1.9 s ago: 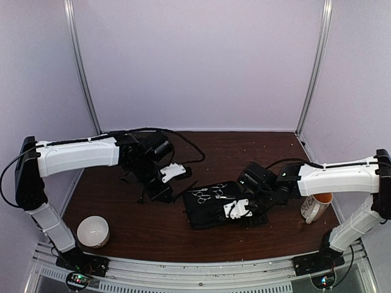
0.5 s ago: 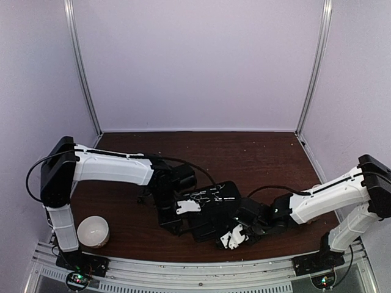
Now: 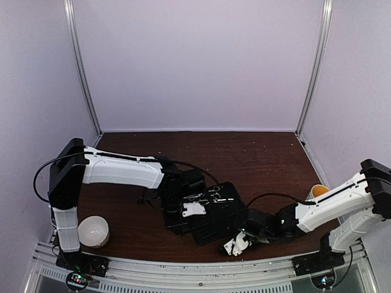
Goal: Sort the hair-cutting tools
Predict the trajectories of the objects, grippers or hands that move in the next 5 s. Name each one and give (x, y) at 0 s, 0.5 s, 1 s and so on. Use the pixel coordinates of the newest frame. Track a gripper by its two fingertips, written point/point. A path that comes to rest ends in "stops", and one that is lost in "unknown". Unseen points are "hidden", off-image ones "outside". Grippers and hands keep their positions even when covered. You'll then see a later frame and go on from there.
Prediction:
black hair clip: (198, 226) (199, 222) (201, 218) (204, 217) (208, 216) (212, 216) (216, 215) stops
left gripper: (183, 234)/(186, 231) (187, 226)/(191, 224) (191, 221)/(195, 219) (194, 220)/(198, 217) (199, 219)/(203, 217) (202, 218)/(206, 216) (200, 217)/(205, 214) (185, 212)/(195, 207) (167, 199)/(177, 195) (150, 191)/(158, 189) (141, 195)/(147, 194)
right gripper: (232, 239)/(238, 242) (232, 239)/(238, 242) (232, 239)/(238, 242) (232, 239)/(238, 242) (232, 239)/(238, 242) (232, 239)/(238, 242) (232, 239)/(238, 242) (232, 239)/(238, 242) (229, 239)/(235, 242) (231, 226)/(240, 228) (238, 216)/(249, 218)

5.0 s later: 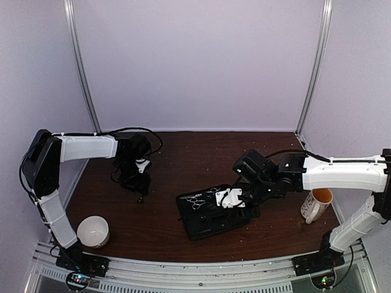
black hair clip: (143, 194) hidden hidden (155, 196) (155, 196) (155, 196) (155, 196) (153, 195) (152, 195) (159, 198) (202, 180)
left gripper: (141, 195)/(147, 195) (144, 203)/(153, 203) (160, 204)/(166, 204) (142, 182)/(148, 183) (132, 178)/(137, 178) (129, 180)/(134, 180) (128, 181)/(133, 180) (127, 184)/(133, 182) (126, 185)/(132, 184) (127, 184)/(133, 181) (141, 192)/(149, 189)
right gripper: (239, 217)/(250, 218) (236, 195)/(249, 197) (223, 192)/(236, 194) (188, 193)/(201, 195) (162, 204)/(172, 205) (162, 206)/(170, 207) (162, 206)/(169, 207) (158, 203)/(165, 205) (155, 203)/(160, 205) (169, 203)/(173, 205) (216, 185)/(219, 188)

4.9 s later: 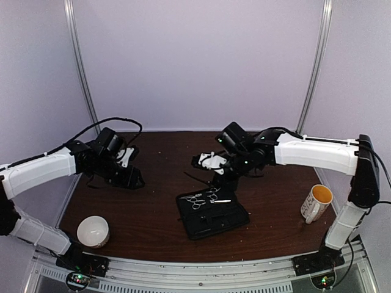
black hair clip: (198, 179) (237, 181) (245, 197) (244, 215) (243, 228) (235, 230) (228, 232) (221, 233) (214, 234) (207, 234) (206, 234)
left gripper: (137, 189)/(145, 185) (175, 219)/(182, 216) (182, 225)/(188, 222) (180, 225)/(186, 221) stops
right gripper: (211, 185)/(215, 187) (249, 186)/(253, 188) (256, 198)/(259, 201) (254, 214)/(258, 216) (252, 223)/(256, 225) (245, 227)/(249, 229) (239, 229)/(243, 231) (232, 231)/(236, 233) (226, 232)/(230, 234) (219, 233)/(223, 234) (219, 233)/(223, 234)

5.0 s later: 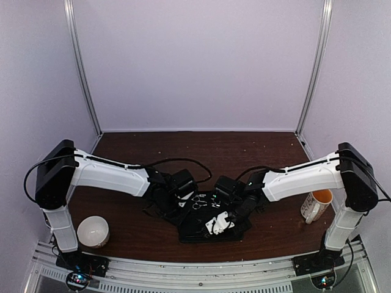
left gripper: (179, 225)/(185, 221) (179, 225)/(185, 221) (178, 224)/(184, 221) (176, 224)/(182, 220) (173, 223)/(180, 220) (170, 210)/(178, 207) (167, 184)/(174, 181) (166, 180)/(174, 178) (165, 182)/(173, 181) stops
right gripper: (219, 233)/(223, 234) (224, 234)/(229, 235) (222, 234)/(227, 236) (220, 234)/(225, 236) (229, 233)/(234, 235) (244, 219)/(251, 220) (251, 191)/(262, 195) (234, 190)/(246, 193) (222, 193)/(234, 194) (222, 195)/(232, 196) (223, 194)/(229, 195)

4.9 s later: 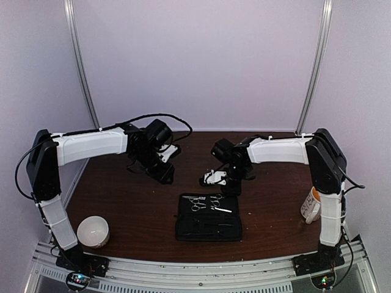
left gripper: (164, 184)/(172, 183) (166, 185)/(174, 183) (173, 177)/(180, 175) (184, 191)/(192, 191) (181, 205)/(189, 203) (194, 216)/(202, 213) (203, 221)/(211, 218) (194, 204)/(201, 201) (175, 211)/(182, 207) (169, 220)/(176, 217) (172, 219)/(178, 215)
right gripper: (222, 195)/(229, 196) (225, 187)/(231, 188) (232, 188)/(238, 190) (241, 223)/(247, 225) (245, 235)/(253, 237) (260, 223)/(268, 224) (255, 219)/(263, 220) (240, 228)/(248, 230) (224, 236)/(232, 237) (215, 241)/(223, 242) (213, 242)/(221, 244)

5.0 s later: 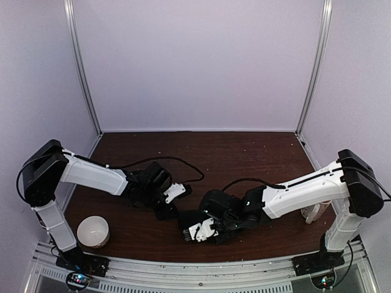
black zip tool case: (211, 222) (211, 221) (210, 219) (206, 217) (204, 212) (206, 210) (210, 209) (212, 208) (213, 208) (212, 211) (204, 219)
left gripper: (172, 219)/(178, 215) (172, 219)/(178, 215) (169, 219)/(176, 216) (162, 226)/(170, 223) (163, 233)/(170, 229) (176, 236)/(182, 233) (186, 241)/(192, 238) (184, 231)/(191, 228) (182, 218)/(189, 215) (190, 231)/(198, 228) (176, 242)/(183, 239)
right gripper: (213, 242)/(221, 244) (207, 242)/(214, 243) (200, 239)/(208, 240) (197, 237)/(205, 238) (201, 232)/(209, 233) (206, 230)/(214, 232) (217, 230)/(225, 232) (230, 224)/(239, 225) (235, 201)/(246, 205) (224, 196)/(237, 201) (211, 203)/(224, 208)

